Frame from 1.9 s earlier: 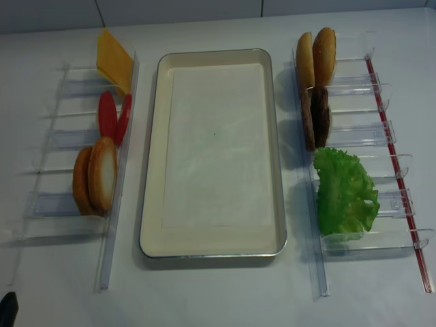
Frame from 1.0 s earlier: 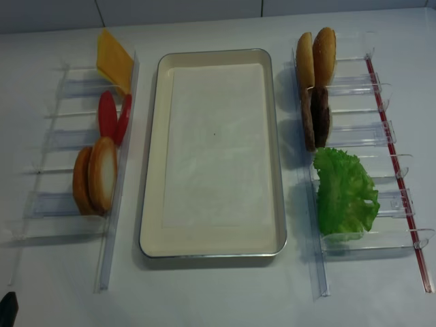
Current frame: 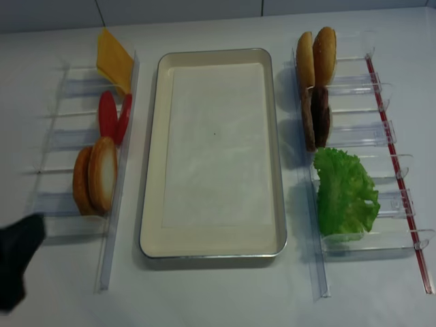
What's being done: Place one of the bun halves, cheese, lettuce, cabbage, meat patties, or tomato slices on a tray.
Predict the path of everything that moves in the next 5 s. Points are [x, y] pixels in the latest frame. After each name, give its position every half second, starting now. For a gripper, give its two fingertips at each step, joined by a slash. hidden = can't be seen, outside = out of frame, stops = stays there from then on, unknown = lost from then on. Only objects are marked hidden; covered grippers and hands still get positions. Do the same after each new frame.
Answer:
bun half with pale cut face: [103, 174] [103, 174] [103, 174] [103, 174] [103, 174] [103, 174] [102, 168] [116, 146] [157, 125] [203, 138] [218, 158]
black robot gripper: [42, 222]/[24, 290] [69, 197]/[47, 244] [95, 172]/[71, 198] [122, 147]/[94, 152] [121, 158]/[90, 161] [106, 161]/[89, 163] [100, 156]/[86, 160] [110, 135]/[97, 140] [147, 114]/[135, 121] [192, 124]/[181, 132] [210, 144]/[199, 152]

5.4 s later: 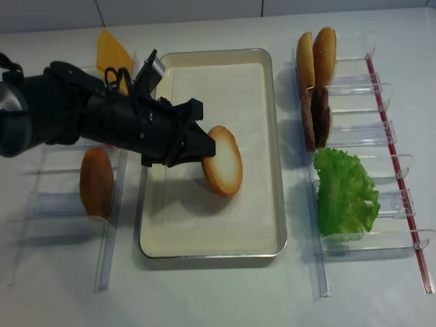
bun half with pale cut face: [222, 161] [221, 171] [222, 175] [221, 178] [218, 182] stops
black robot gripper: [214, 148]/[203, 156] [213, 157]/[202, 165] [213, 163]/[202, 170] [211, 167]/[199, 174] [216, 160]/[193, 169] [200, 138]/[175, 143] [167, 118]/[144, 116] [90, 117]/[66, 109] [39, 205]/[23, 258] [36, 297]/[30, 314] [42, 311]/[38, 316]

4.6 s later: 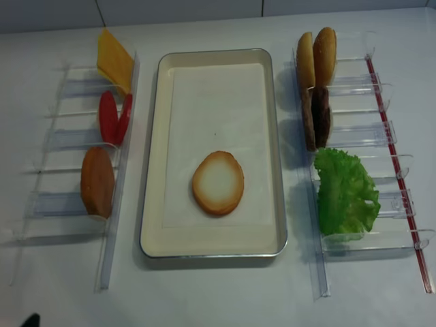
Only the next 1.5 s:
black robot gripper: [37, 315]/[33, 320] [43, 311]/[39, 315] [38, 310]/[34, 314] [20, 295]/[16, 299]

